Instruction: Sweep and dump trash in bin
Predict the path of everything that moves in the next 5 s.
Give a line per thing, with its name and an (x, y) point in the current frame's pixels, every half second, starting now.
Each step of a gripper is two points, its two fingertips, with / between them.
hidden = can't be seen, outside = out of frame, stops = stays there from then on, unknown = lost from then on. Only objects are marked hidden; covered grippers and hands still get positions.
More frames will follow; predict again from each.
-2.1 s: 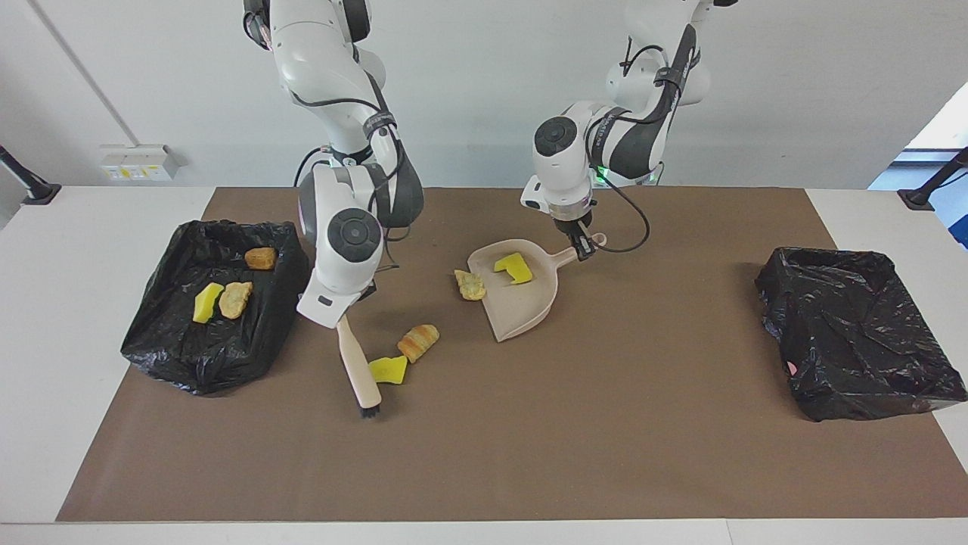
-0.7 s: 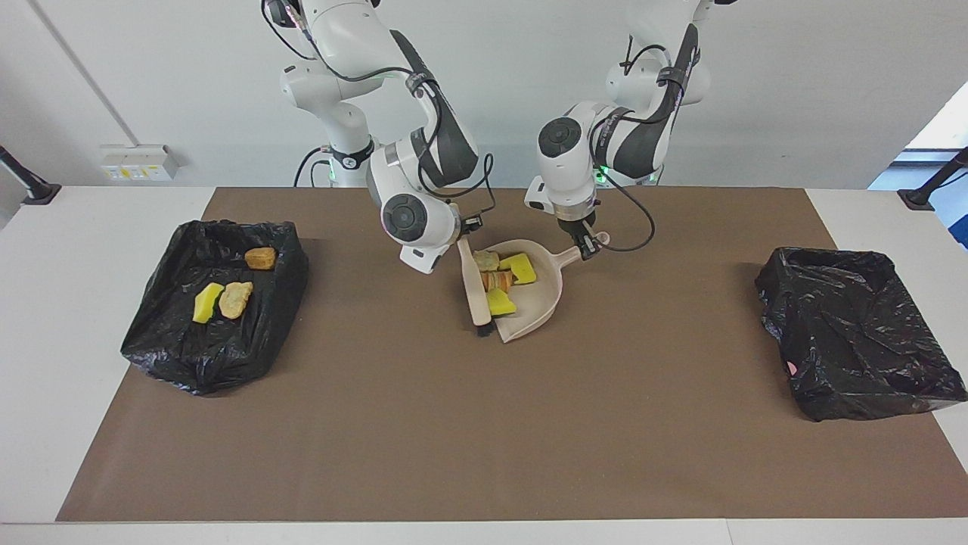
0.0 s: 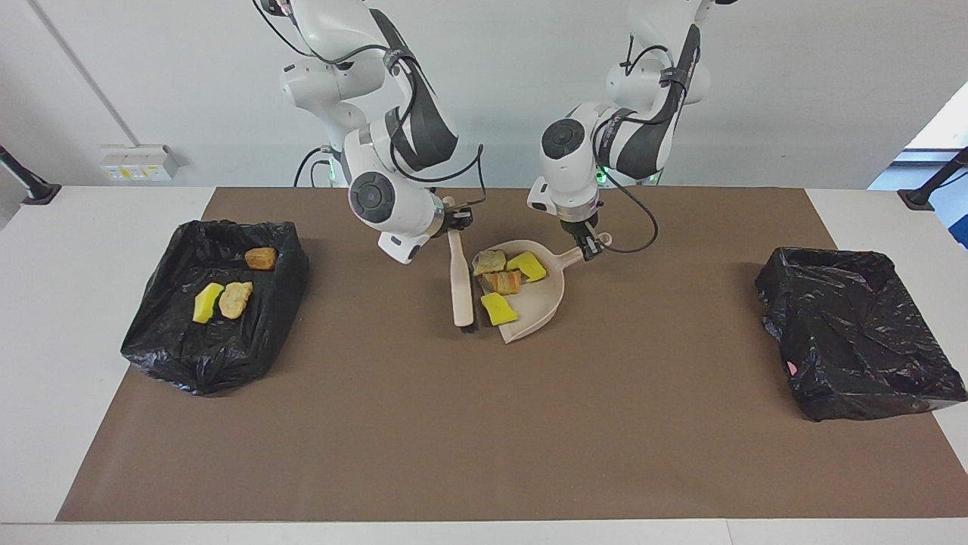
beige hand brush: (460, 279) (436, 288) (430, 290) (443, 281) (479, 256) (494, 238) stops
beige dustpan: (525, 286) (525, 284) (537, 285) (577, 284) (652, 274) (755, 270) (828, 274) (882, 284) (926, 291) (938, 297) (945, 296)
notched yellow sponge piece: (528, 266) (529, 264) (541, 268) (581, 267) (654, 259) (752, 253) (821, 253) (885, 262) (935, 265) (929, 273) (876, 297)
yellow sponge piece: (498, 307) (493, 301) (504, 300) (544, 298) (622, 286) (736, 282) (813, 287) (868, 299) (906, 309) (901, 318) (883, 342)
small brown croissant: (501, 282) (502, 276) (513, 276) (553, 275) (628, 264) (729, 259) (800, 262) (858, 273) (899, 282) (892, 287) (812, 277)
pale bread chunk: (489, 262) (492, 255) (505, 254) (542, 250) (609, 237) (701, 235) (768, 240) (827, 251) (873, 259) (852, 274) (826, 313)
robot's left gripper: (582, 249)/(588, 259) (586, 253)/(591, 263) (600, 265)/(603, 276) (644, 269)/(648, 281) (729, 261)/(737, 273) (830, 247)/(842, 258) (898, 240)/(913, 251) outside outside outside outside
robot's right gripper: (450, 229)/(461, 227) (410, 243)/(422, 241) (413, 245)/(425, 242) (425, 239)/(437, 238) (478, 211)/(489, 211) (490, 194)/(500, 194) (491, 204)/(501, 204) (491, 203)/(503, 203) (481, 205)/(517, 204) (449, 240)/(488, 240) (391, 260)/(434, 260)

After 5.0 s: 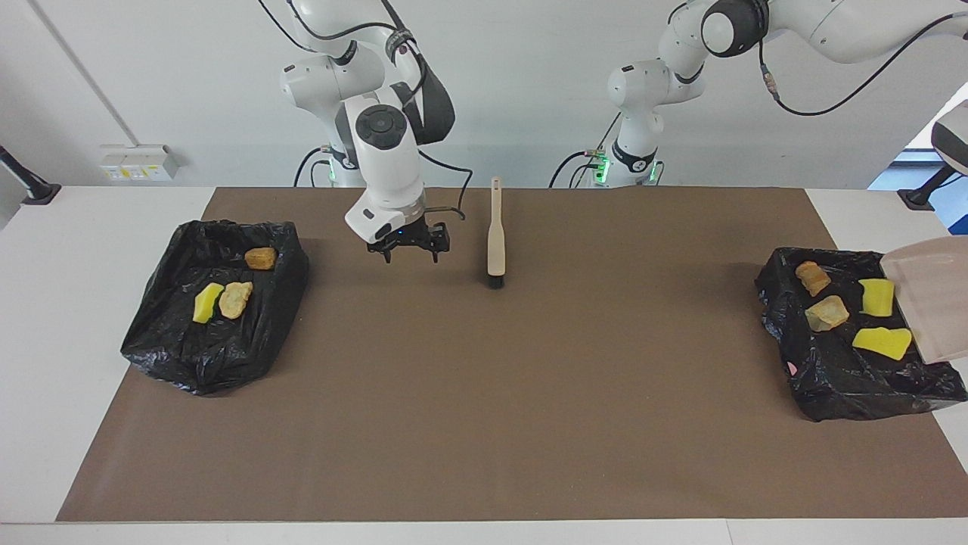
beige dustpan: (945, 297) (948, 287) (940, 280) (879, 291) (802, 323) (720, 358) (646, 383) (583, 386) (538, 392) (510, 394) (496, 392)
robot's left gripper: outside outside outside outside (889, 259)/(905, 271) (763, 282)/(780, 291) (646, 311)/(663, 314) (566, 310)/(581, 310) (521, 314)/(537, 314) (492, 323)/(507, 323) (481, 314)/(510, 314)
robot's right gripper: (393, 260)/(436, 260) (319, 256)/(366, 256) (268, 232)/(317, 235) (225, 190)/(279, 193) (208, 160)/(264, 162) stops

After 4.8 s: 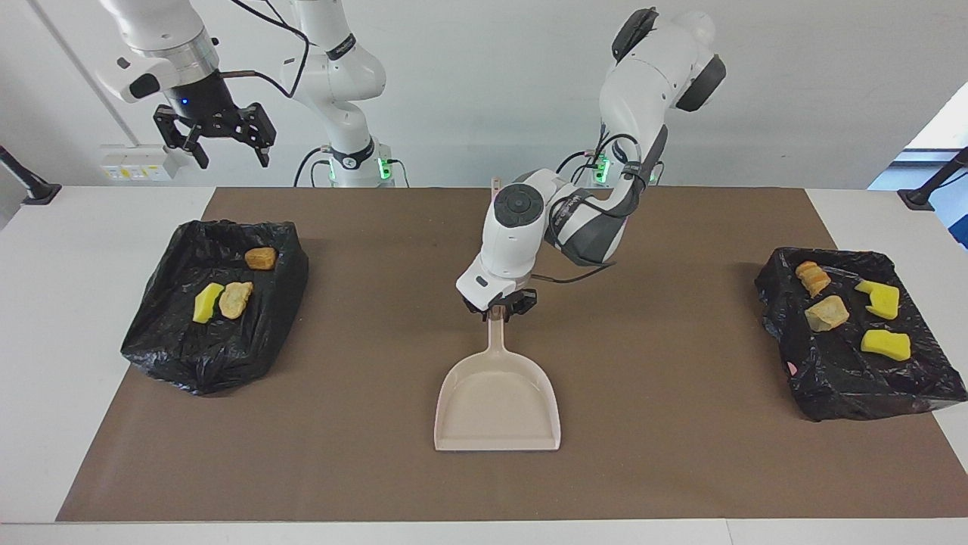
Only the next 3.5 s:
robot's left gripper: (486, 318)/(505, 319) (478, 308)/(522, 309) (530, 296)/(577, 294) (621, 257)/(672, 258) (688, 221)/(740, 224) (747, 189)/(803, 193) (761, 163)/(820, 168) (757, 167)/(815, 172)

